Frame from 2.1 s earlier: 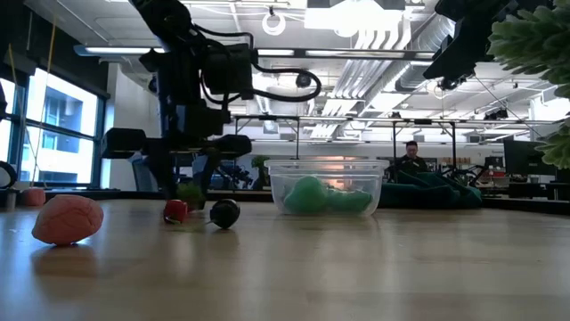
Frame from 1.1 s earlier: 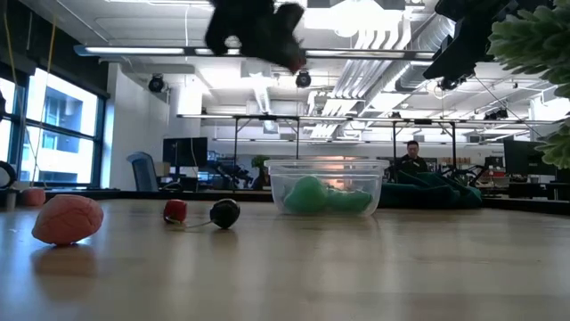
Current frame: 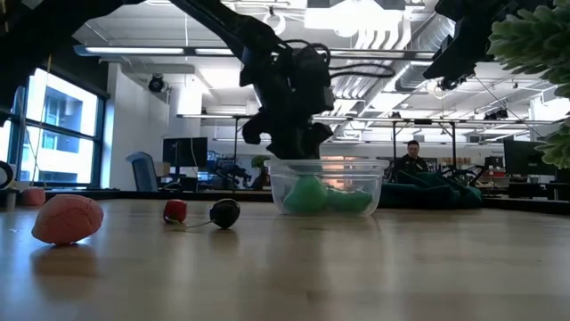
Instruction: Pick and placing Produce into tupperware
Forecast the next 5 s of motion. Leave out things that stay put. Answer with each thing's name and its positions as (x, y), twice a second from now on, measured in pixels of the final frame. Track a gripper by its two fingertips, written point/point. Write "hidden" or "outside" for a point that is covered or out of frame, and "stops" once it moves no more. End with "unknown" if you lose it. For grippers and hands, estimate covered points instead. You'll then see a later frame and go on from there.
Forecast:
robot's left gripper: (319, 177)/(310, 178) (319, 181)/(309, 182) (322, 182)/(307, 186) (312, 137)/(298, 135) (246, 110)/(231, 100) (176, 116)/(159, 110) (100, 142)/(96, 143) (46, 162)/(49, 167) (43, 163)/(47, 170) (32, 172)/(37, 180) (27, 178)/(33, 184)

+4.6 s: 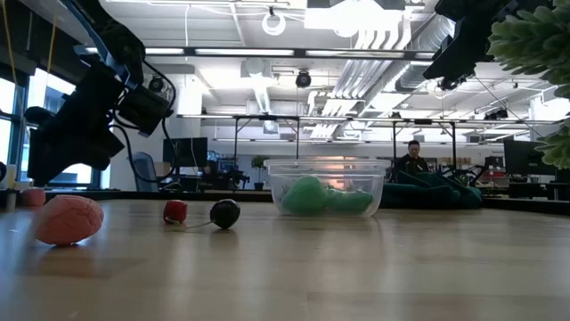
small pink fruit: (33, 197) (33, 197) (33, 197) (33, 197) (33, 197) (33, 197) (46, 198) (61, 199) (82, 200) (97, 200) (106, 201)
robot's left gripper: (29, 177)/(34, 184) (27, 178)/(32, 183) (30, 181)/(30, 181) (31, 181)/(31, 181) (19, 188)/(19, 188) (25, 192)/(25, 192) (27, 197)/(27, 197) (29, 200)/(29, 200) (43, 201)/(43, 201) (78, 207)/(78, 207) (89, 208)/(89, 208)

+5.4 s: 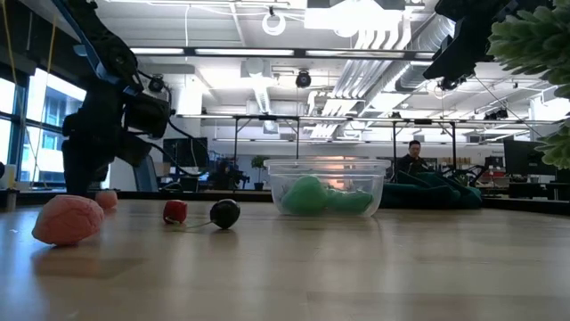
robot's left gripper: (74, 205)/(74, 205) (83, 181)/(83, 181) (129, 164)/(129, 164) (124, 151)/(124, 151) (112, 156)/(104, 155) (120, 163)/(95, 163) (119, 165)/(102, 165) (118, 176)/(109, 176) (121, 177)/(113, 177) (119, 188)/(112, 190) (115, 202)/(107, 204)

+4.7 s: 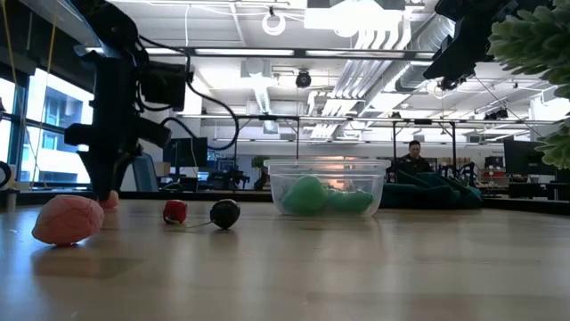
small pink fruit: (107, 201) (110, 201) (110, 201) (110, 201) (152, 177) (194, 158) (235, 161) (277, 164) (310, 168) (306, 175) hidden
robot's left gripper: (113, 198)/(105, 200) (113, 202)/(106, 207) (113, 205)/(105, 210) (112, 207)/(108, 210) (115, 206)/(111, 208) (215, 147)/(214, 148) (301, 29)/(300, 27) (324, 110)/(322, 110) (315, 175)/(312, 175) stops

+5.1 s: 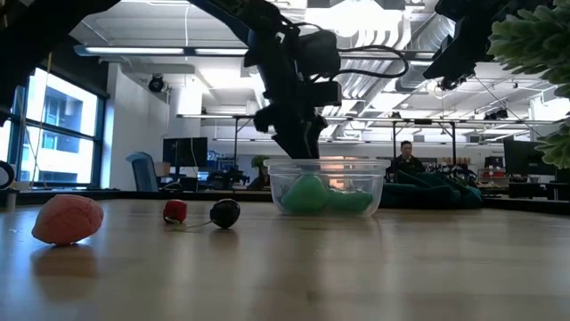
red cherry: (175, 211) (175, 211) (175, 211) (175, 211) (175, 211) (175, 211) (175, 211) (175, 211) (175, 211) (185, 206) (200, 198)
dark purple cherry: (224, 214) (224, 214) (224, 214) (224, 214) (224, 214) (224, 214) (224, 214) (224, 214) (224, 214) (230, 214) (239, 214)
robot's left gripper: (318, 171)/(311, 172) (288, 117)/(277, 111) (245, 93)/(225, 80) (176, 97)/(144, 89) (177, 156)/(141, 164) (202, 162)/(167, 174) (196, 185)/(159, 189) (195, 206)/(157, 208) (190, 221)/(152, 222) (192, 220)/(161, 221) (186, 221)/(167, 221)

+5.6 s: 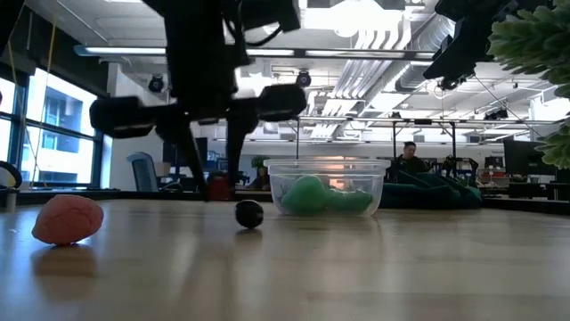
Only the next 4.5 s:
red cherry: (219, 188) (263, 128) (304, 114) (308, 148) (298, 177) (295, 181) (292, 186) stops
dark purple cherry: (249, 214) (232, 216) (233, 215) (230, 215) stops
robot's left gripper: (226, 199)/(207, 202) (269, 138)/(253, 141) (327, 94)/(320, 97) (319, 155)/(313, 156) (304, 178)/(297, 179) (304, 178)/(295, 180) (298, 156)/(286, 156) (261, 83)/(245, 70) (240, 67)/(204, 59) (232, 168)/(196, 166)

